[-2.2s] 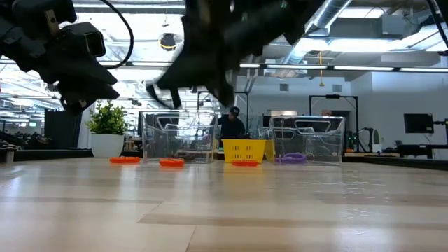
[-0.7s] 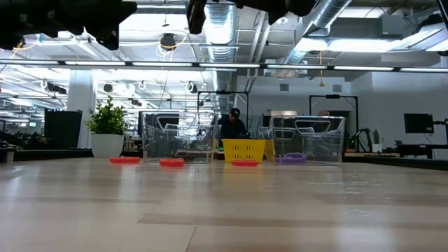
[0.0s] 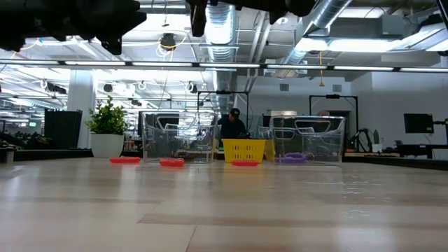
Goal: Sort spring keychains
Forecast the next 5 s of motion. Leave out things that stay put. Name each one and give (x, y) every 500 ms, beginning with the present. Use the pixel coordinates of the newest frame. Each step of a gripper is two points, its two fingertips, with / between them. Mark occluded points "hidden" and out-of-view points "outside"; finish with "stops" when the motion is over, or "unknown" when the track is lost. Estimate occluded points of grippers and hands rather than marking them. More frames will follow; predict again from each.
dark spring keychain: hidden (160, 1) (156, 1) (152, 1) (151, 2) (151, 3) (151, 4) (153, 8) (155, 13) (162, 17) (169, 22)
robot's left gripper: (146, 16)/(140, 7) (156, 18)/(150, 9) (162, 23)/(159, 13) (158, 11)/(151, 0) (157, 8)/outside (154, 4)/(153, 2) (155, 6)/(154, 3) (156, 7)/(154, 5) (161, 17)/(160, 15) (164, 32)/(164, 30) (177, 26)/(177, 25)
robot's right gripper: outside outside outside outside outside outside outside outside outside outside (277, 32)/(270, 43)

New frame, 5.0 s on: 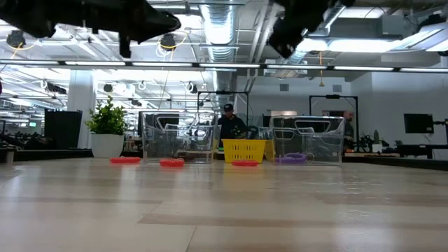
dark spring keychain: (169, 22) (182, 58) (188, 88) (191, 112) (188, 122) (184, 128) (183, 136) (183, 145) (183, 153) stops
robot's left gripper: (177, 26)/(177, 25) (198, 60)/(199, 59) (182, 86)/(183, 85) (191, 113)/(192, 112) (185, 126)/(186, 126) (183, 127)/(186, 125) (182, 128)/(187, 124) (186, 78)/(191, 73) (164, 24)/(163, 11) (118, 104)/(122, 96) (105, 139)/(112, 135)
robot's right gripper: (277, 32)/(270, 43) (305, 107)/(300, 116) (309, 114)/(304, 123) (278, 118)/(278, 123) (270, 117)/(272, 121) (265, 118)/(267, 121) (261, 110)/(262, 114) (252, 45)/(253, 49) (249, 79)/(251, 81) (283, 81)/(282, 85) (305, 88)/(303, 93)

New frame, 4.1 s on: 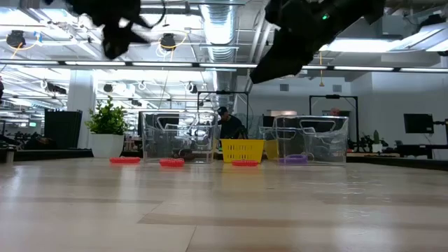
orange spring keychain: (125, 160) (125, 160) (125, 160) (125, 160) (125, 160) (125, 160) (121, 160) (114, 161) (120, 161) (124, 164) (120, 169)
robot's left gripper: (150, 44)/(150, 31) (114, 117)/(120, 110) (104, 141)/(111, 137) (109, 140)/(116, 136) (108, 153)/(116, 150) (113, 161)/(120, 159) (104, 168)/(110, 167) (97, 171)/(100, 170) (122, 130)/(122, 126) (147, 84)/(147, 84) (130, 121)/(128, 114)
robot's right gripper: (251, 79)/(252, 82) (295, 87)/(294, 91) (312, 90)/(311, 96) (312, 91)/(311, 96) (310, 91)/(309, 95) (311, 91)/(310, 96) (312, 93)/(311, 97) (313, 96)/(312, 100) (306, 98)/(306, 100) (294, 92)/(294, 95) (294, 92)/(295, 95)

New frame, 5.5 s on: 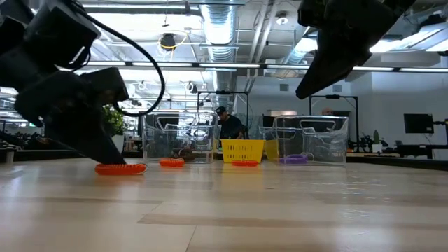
orange spring keychain: (120, 169) (120, 169) (174, 76) (179, 44) (180, 45) (180, 45) (181, 44) (181, 42) (199, 51) (235, 80) (249, 116)
robot's left gripper: (119, 179)/(116, 177) (123, 169)/(122, 169) (169, 76)/(169, 75) (173, 43)/(173, 41) (173, 42)/(173, 41) (175, 42)/(175, 41) (175, 42)/(175, 41) (174, 43)/(174, 38) (174, 46)/(173, 31) (173, 48)/(173, 36) (173, 52)/(173, 41)
robot's right gripper: (298, 96)/(298, 98) (298, 98)/(299, 100) (288, 89)/(289, 92) (236, 32)/(240, 43) (222, 17)/(224, 32) (192, 29)/(197, 59) (172, 25)/(176, 49) (176, 39)/(176, 43) (186, 48)/(186, 49) (238, 82)/(239, 83) (244, 111)/(245, 111)

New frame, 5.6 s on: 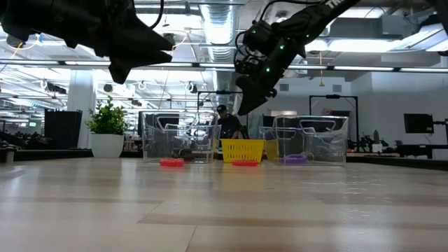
orange spring keychain: (171, 162) (171, 162) (171, 162) (171, 162) (171, 162) (172, 162) (172, 160) (170, 161) (165, 164) stops
robot's left gripper: (171, 58)/(171, 48) (164, 88)/(165, 81) (158, 157)/(164, 154) (177, 136)/(184, 134) (169, 143)/(176, 142) (166, 149)/(172, 148) (165, 162)/(171, 162) (159, 166)/(164, 165) (143, 171)/(145, 170) (161, 146)/(159, 149) (168, 160)/(167, 164)
robot's right gripper: (239, 113)/(242, 113) (241, 68)/(244, 69) outside outside outside outside outside outside outside outside outside

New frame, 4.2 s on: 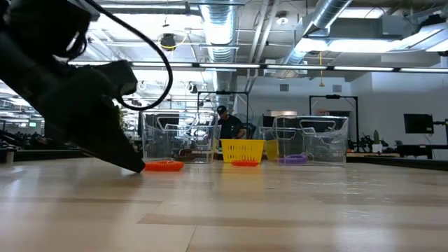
orange spring keychain: (163, 166) (163, 166) (163, 166) (163, 166) (163, 165) (162, 162) (166, 141) (185, 53) hidden hidden (193, 0)
robot's left gripper: (140, 170)/(141, 169) (169, 143)/(168, 147) (160, 169)/(157, 173) (149, 177)/(148, 180) (160, 157)/(159, 161) (149, 170)/(148, 175) (144, 178)/(144, 180) (195, 60)/(195, 58) outside outside outside

